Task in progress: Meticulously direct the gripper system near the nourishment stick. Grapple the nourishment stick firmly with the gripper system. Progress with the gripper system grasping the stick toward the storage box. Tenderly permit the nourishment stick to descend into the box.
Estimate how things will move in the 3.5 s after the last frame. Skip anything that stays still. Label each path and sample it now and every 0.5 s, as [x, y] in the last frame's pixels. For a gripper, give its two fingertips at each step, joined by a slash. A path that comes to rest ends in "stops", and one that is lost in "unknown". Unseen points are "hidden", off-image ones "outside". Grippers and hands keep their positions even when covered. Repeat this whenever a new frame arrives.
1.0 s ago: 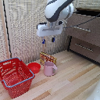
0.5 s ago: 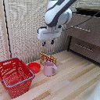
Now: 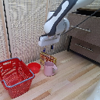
yellow and red snack box: [48, 60] [48, 60] [48, 60] [49, 56] [50, 52] [48, 48] [43, 47] [37, 45]
gripper: [52, 48]/[45, 50] [52, 54]/[45, 56] [52, 58]/[45, 60] [51, 60]/[48, 61] [51, 55]/[49, 56] [52, 44]/[50, 44] [48, 38]/[46, 38] [41, 40]/[38, 40]

